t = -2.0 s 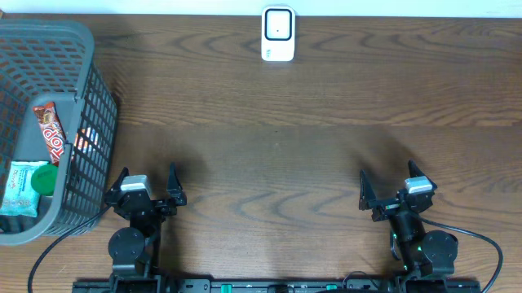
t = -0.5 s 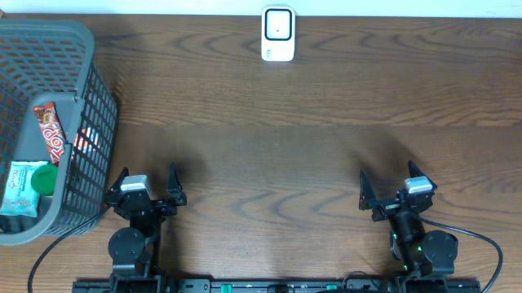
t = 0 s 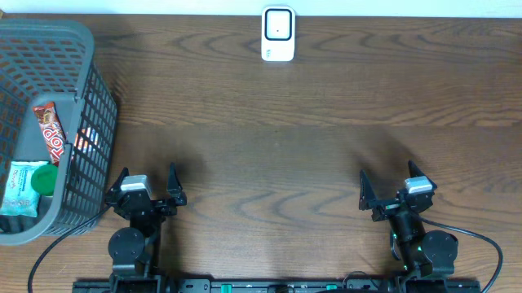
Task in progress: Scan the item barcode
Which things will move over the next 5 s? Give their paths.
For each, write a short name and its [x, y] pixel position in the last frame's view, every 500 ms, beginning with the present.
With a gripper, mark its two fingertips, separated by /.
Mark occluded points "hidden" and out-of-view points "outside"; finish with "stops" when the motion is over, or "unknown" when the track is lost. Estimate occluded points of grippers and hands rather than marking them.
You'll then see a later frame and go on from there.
white jar with green lid: [50, 178] [50, 178] [50, 178] [50, 178] [50, 178] [50, 178] [50, 178] [50, 178] [51, 178] [56, 180] [64, 187]
robot's left gripper: [128, 170]/[171, 165] [128, 169]/[171, 164] [127, 167]/[171, 163] [155, 159]/[196, 166] [166, 110]/[207, 116] [89, 66]/[141, 58] outside outside/[20, 148] [20, 201]/[47, 164] [25, 199]/[50, 162] [39, 210]/[64, 175]

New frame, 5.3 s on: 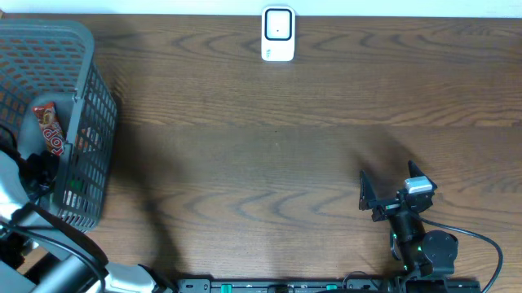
white jar with green lid: [69, 190] hidden hidden hidden hidden hidden hidden [50, 173] stops
robot's left gripper: [37, 211]/[64, 176] [40, 205]/[77, 179] [39, 198]/[81, 185] [44, 200]/[85, 191] [47, 201]/[88, 193] [52, 199]/[82, 192] [10, 174]/[46, 166] outside/[34, 154] [32, 185]/[73, 171] [37, 188]/[77, 177] [41, 182]/[76, 170]

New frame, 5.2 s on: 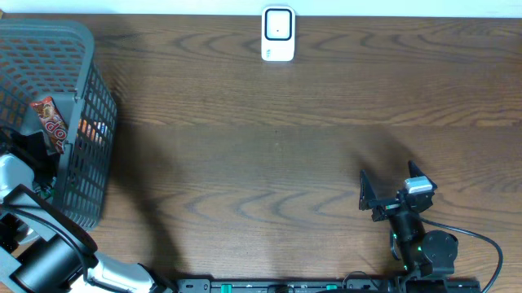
white jar with green lid: [50, 173] [44, 163] [9, 106] [144, 75] [244, 116] [268, 153] stops
robot's left gripper: [46, 181]/[72, 171] [32, 175]/[60, 163] outside/[25, 99] [148, 69]/[176, 75] [243, 122]/[264, 129] [259, 153]/[280, 164] [258, 125]/[290, 143] [56, 76]/[110, 57] [30, 117]/[68, 86] [72, 146]/[82, 109] [92, 157]/[99, 124]

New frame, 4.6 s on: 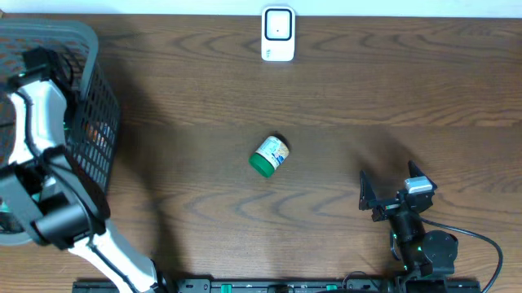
small orange and white packet: [98, 133] hidden hidden hidden hidden [308, 133] [308, 141] stops
robot's left gripper: [81, 151]/[89, 116] [92, 156]/[99, 125] [69, 160]/[73, 142] [45, 94]/[45, 71] [240, 83]/[257, 70] [299, 132]/[315, 127] [294, 134]/[330, 131] [118, 45]/[170, 22] outside/[20, 92] [20, 135]/[66, 125] [49, 152]/[88, 144]

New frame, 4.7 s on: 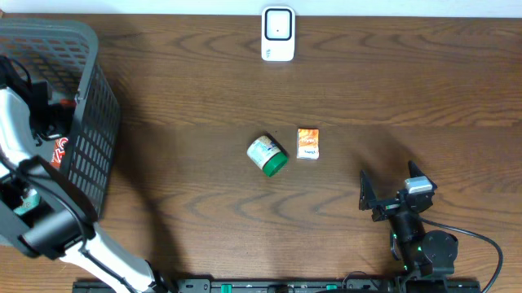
red candy bar: [63, 133] [63, 133] [60, 133] [60, 143] [67, 173] [67, 173] [67, 173] [67, 173] [32, 157] [41, 90] [157, 71]
robot's left gripper: [35, 142]/[77, 134] [50, 151]/[89, 143] [62, 149]/[76, 146] [35, 132]/[46, 129] outside/[26, 92] [31, 160]/[70, 139] [48, 173]/[84, 154] [65, 175]/[76, 169] [41, 163]/[49, 159] outside [170, 67]/[178, 68]

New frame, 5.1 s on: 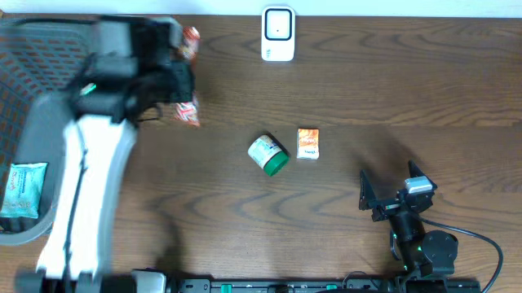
red candy bar: [188, 77] [226, 121] [234, 130] stops
robot's left gripper: [187, 80]/[194, 80] [224, 122]/[231, 121] [197, 118]/[233, 118] outside/[19, 32] outside outside/[9, 156] [4, 173]/[31, 144] [8, 174]/[32, 145] [17, 179]/[42, 152] [19, 169]/[51, 148] [15, 178]/[45, 156]

